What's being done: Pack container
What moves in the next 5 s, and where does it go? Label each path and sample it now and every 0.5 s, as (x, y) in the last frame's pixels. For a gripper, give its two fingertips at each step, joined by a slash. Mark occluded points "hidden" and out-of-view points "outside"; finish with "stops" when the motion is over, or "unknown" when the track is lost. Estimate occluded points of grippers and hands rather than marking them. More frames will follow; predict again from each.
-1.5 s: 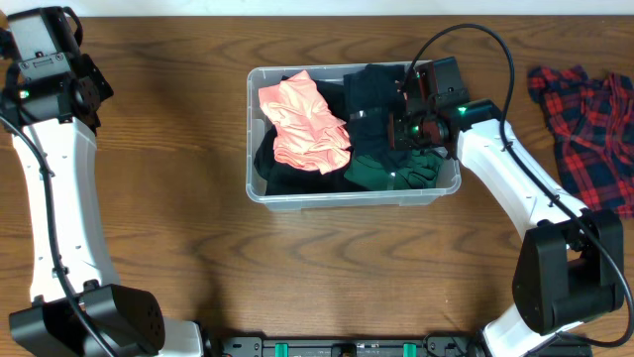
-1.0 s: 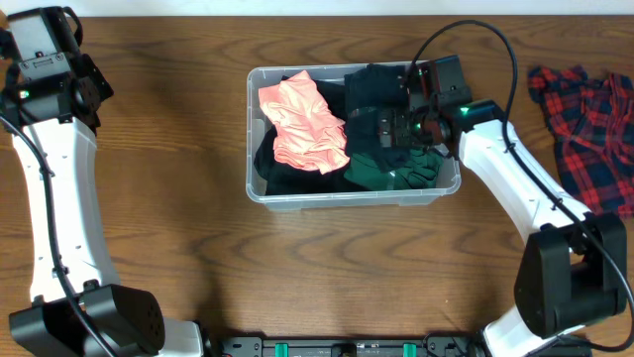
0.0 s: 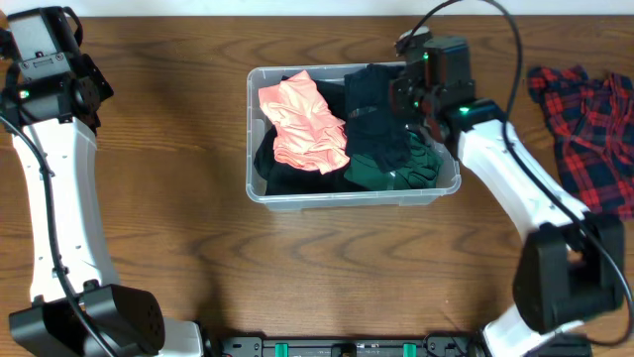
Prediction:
red and navy plaid garment: (588, 140) (588, 140) (588, 140) (588, 140) (588, 140) (589, 138) (573, 131) (550, 124) stops
robot's right gripper: (392, 81)/(392, 81) (367, 106)/(369, 106) (463, 68)/(477, 66) outside outside (607, 184)/(607, 184) (563, 167)/(563, 167) (519, 150)/(519, 150) (582, 119)/(588, 123) (620, 132)/outside (582, 123)/(612, 154)

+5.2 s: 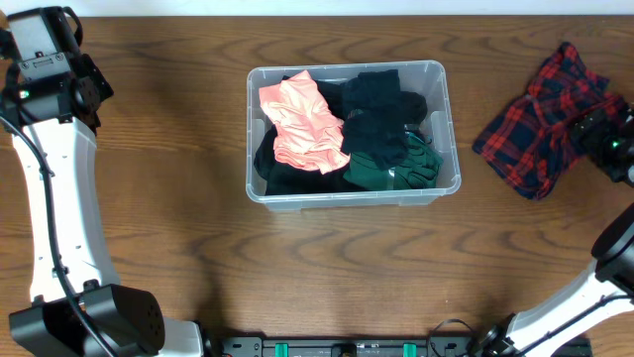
red and navy plaid garment: (548, 124) (548, 124) (545, 123) (538, 108) (513, 53) (408, 40) (365, 48) (354, 63) (347, 78) (352, 96) (357, 114)
robot's right gripper: (573, 122)/(600, 152) (572, 129)/(589, 147) (576, 135)/(578, 137) (588, 98)/(589, 100) (540, 23)/(542, 23) outside/(442, 0) (391, 27)/(393, 29) (362, 49)/(364, 51) (360, 70)/(362, 72) (366, 96)/(368, 98) (372, 106)/(375, 108)

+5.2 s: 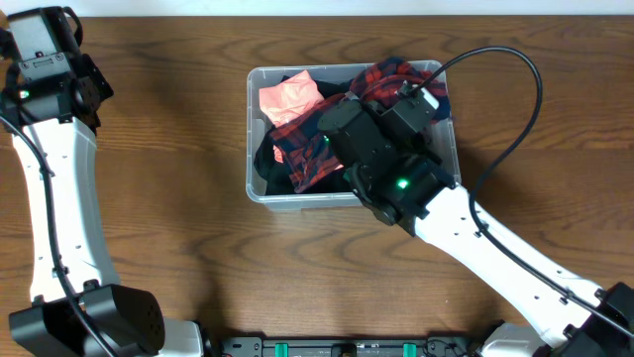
red and navy plaid garment: (359, 121) (362, 132) (363, 136) (362, 136) (362, 137) (362, 137) (362, 137) (362, 138) (362, 138) (363, 140) (366, 142)
robot's right gripper: (373, 106)/(375, 108) (349, 114)/(387, 148) (341, 163)/(388, 186) (314, 174)/(363, 170) (318, 190)/(364, 176) (315, 200)/(360, 177) (316, 197)/(362, 170) (326, 177)/(331, 174) (317, 175)/(322, 172) (405, 117)/(407, 116) (407, 161)/(407, 161)

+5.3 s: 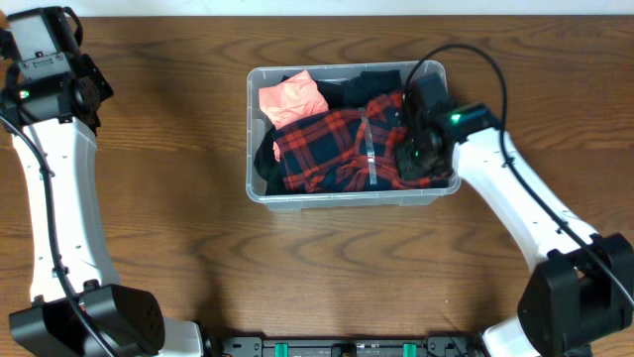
robot's right gripper: (412, 161)/(413, 161) (402, 113)/(403, 113) (380, 120)/(380, 120) (376, 107)/(380, 106) (328, 136)/(332, 135) (335, 135)/(343, 132) (474, 133)/(494, 129) (552, 291)/outside (542, 354)/(614, 326) (533, 354)/(606, 321) (494, 283)/(562, 255)

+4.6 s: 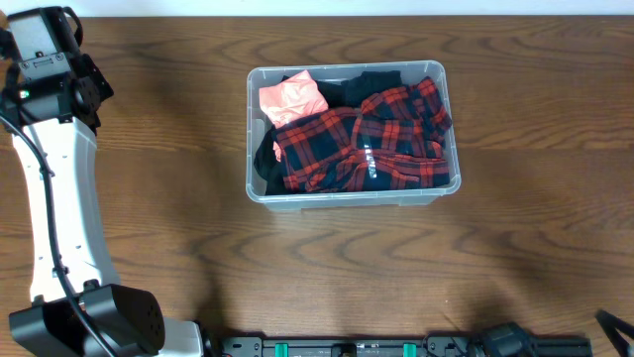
robot's left gripper: (17, 109)/(75, 83) (17, 109)/(75, 83) (17, 109)/(75, 83) (17, 109)/(75, 83) (17, 109)/(75, 83) (17, 109)/(75, 83) (17, 109)/(75, 83) (17, 109)/(75, 83) (19, 112)/(77, 86) (33, 175)/(91, 145) (98, 234)/(147, 205)
robot's right gripper: (526, 344)/(598, 312) (484, 271)/(549, 244) (448, 203)/(511, 177) (453, 199)/(515, 181) (450, 198)/(508, 185) (454, 203)/(510, 194) stops

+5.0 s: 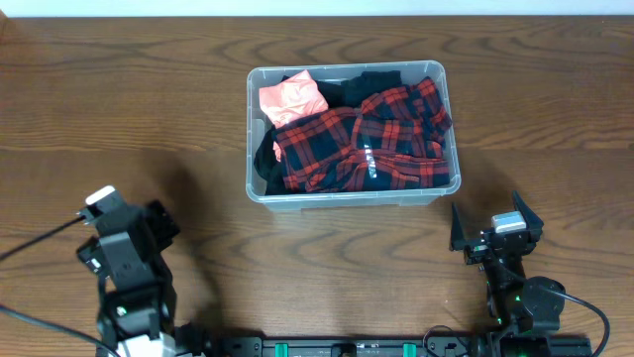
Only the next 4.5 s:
robot's left gripper: (98, 234)/(147, 205) (137, 211)/(185, 193) (155, 218)/(201, 204) (156, 211)/(204, 200) (164, 204)/(214, 197) stops

